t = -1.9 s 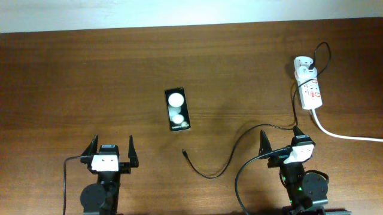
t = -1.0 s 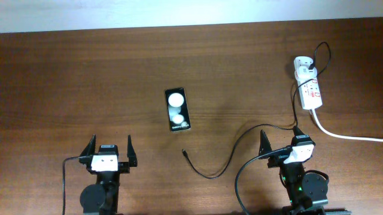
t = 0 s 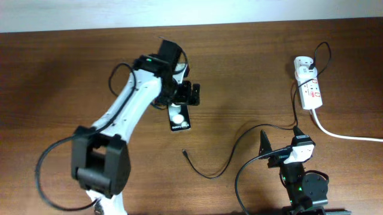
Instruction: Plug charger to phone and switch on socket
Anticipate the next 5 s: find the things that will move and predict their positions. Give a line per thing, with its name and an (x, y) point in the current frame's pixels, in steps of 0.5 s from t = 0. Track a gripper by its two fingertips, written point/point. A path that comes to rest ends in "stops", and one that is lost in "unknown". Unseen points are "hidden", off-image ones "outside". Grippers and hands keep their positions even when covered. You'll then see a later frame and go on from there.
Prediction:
black smartphone: (177, 109) (177, 109) (177, 109) (177, 111) (184, 89) (200, 81) (202, 85) (199, 85) (191, 81) (180, 81) (180, 83)
robot's left gripper: (173, 102)/(199, 102) (167, 113)/(189, 107) (167, 112)/(189, 108) (167, 114)/(186, 111) (176, 92)/(196, 88) (194, 87)/(207, 75) (197, 92)/(209, 77) (196, 96)/(207, 76) (185, 89)/(191, 67) (178, 92)/(184, 71) (178, 94)/(184, 73)

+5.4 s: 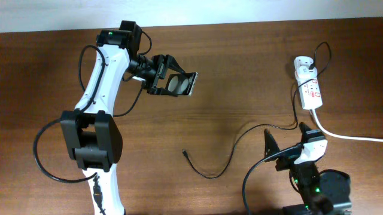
black smartphone: (180, 84) (180, 85) (180, 86) (181, 87) (191, 90) (195, 92) (196, 92) (194, 91) (195, 87) (256, 91) (238, 66)
robot's left gripper: (178, 94)/(184, 74) (178, 95)/(184, 74) (177, 97)/(184, 76) (177, 98)/(185, 77) (181, 99)/(188, 78) (194, 102)/(202, 82) (195, 102)/(202, 82) (194, 102)/(201, 82) (194, 105)/(204, 77) (186, 93)/(203, 69) (213, 70)/(223, 55)
robot's right gripper: (266, 130)/(299, 124) (267, 116)/(302, 109) (245, 122)/(272, 122) (234, 94)/(258, 99) (230, 80)/(247, 88) (217, 83)/(233, 90) (198, 93)/(206, 96) (197, 93)/(198, 93) (197, 89)/(198, 89) (260, 92)/(260, 92) (240, 71)/(240, 71)

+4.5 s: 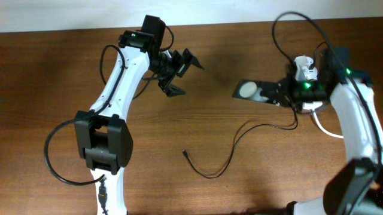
black smartphone: (256, 91) (238, 66) (223, 53) (204, 52) (184, 51) (149, 48) (135, 47) (160, 53) (192, 60) (205, 63) (207, 64)
black charger cable plug: (185, 153) (185, 153) (185, 153) (185, 153) (185, 153) (185, 153) (185, 153) (207, 125) (208, 112) (209, 103) (211, 100)
robot's left gripper: (186, 93)/(203, 69) (213, 70)/(223, 55) (224, 50)/(228, 41) (226, 46)/(226, 45) (190, 41)/(190, 41) (157, 42)/(158, 42) (133, 40)/(133, 40) (152, 46)/(152, 45) (202, 51)/(202, 51) (211, 55)/(211, 55) (213, 56)/(213, 56)
robot's right gripper: (260, 92)/(260, 92) (240, 71)/(240, 71) (224, 57)/(224, 57) (225, 56)/(225, 57) (226, 66)/(228, 92) (203, 141)/(220, 141) (185, 164)/(190, 163) (200, 134)/(200, 134) (207, 123)/(207, 123) (208, 114)/(208, 114) (210, 111)/(210, 111)

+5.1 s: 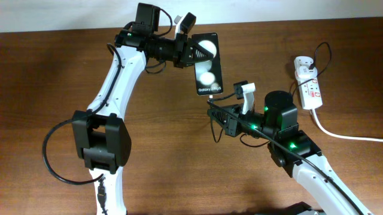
black smartphone: (207, 64) (208, 64) (208, 64) (209, 67) (204, 76) (196, 91) (186, 108) (179, 115) stops
black charger cable plug: (211, 100) (211, 100) (212, 100) (212, 102) (207, 109) (198, 121) (188, 135) (184, 140) stops
robot's left gripper: (213, 56)/(213, 56) (214, 57)/(214, 57) (215, 57)/(215, 57) (217, 59)/(217, 58) (218, 59)/(218, 59) (199, 83)/(200, 83) (189, 105)/(190, 105) (179, 106)/(180, 105) (176, 115)/(183, 112) (167, 113)/(179, 109) (156, 104)/(169, 101)
robot's right gripper: (210, 111)/(210, 111) (210, 111)/(210, 111) (214, 110)/(214, 110) (213, 110)/(213, 110) (213, 113)/(216, 112) (214, 126)/(222, 126) (215, 129)/(225, 129) (216, 130)/(225, 131) stops

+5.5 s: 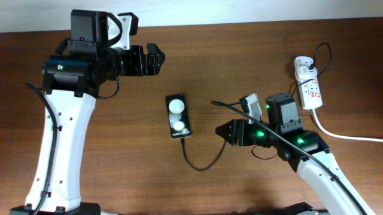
robot's right gripper: (217, 130)/(227, 130) (237, 121)/(251, 120) (306, 102)/(309, 104) (338, 76)/(338, 76) (341, 73)/(341, 73) (327, 74)/(327, 74) (318, 80)/(318, 80) (316, 79)/(316, 79) (313, 81)/(313, 81) (318, 79)/(318, 79) (314, 79)/(314, 79)

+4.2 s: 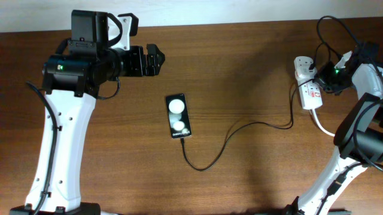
robot's left gripper: (133, 60)/(163, 58) (133, 59)/(163, 58) (133, 60)/(163, 58) (133, 60)/(163, 58) (133, 60)/(163, 58) (133, 60)/(163, 58) (133, 59)/(163, 58) (133, 59)/(163, 58) (132, 60)/(163, 58) (132, 60)/(163, 59) (113, 93)/(145, 93)
robot's right gripper: (313, 80)/(313, 80) (315, 78)/(315, 78) (314, 79)/(314, 79) (312, 84)/(312, 84) (333, 61)/(334, 61) (279, 91)/(285, 91) (270, 118)/(304, 116) (282, 120)/(320, 115) (269, 126)/(301, 122) (266, 130)/(296, 127) (266, 130)/(296, 127)

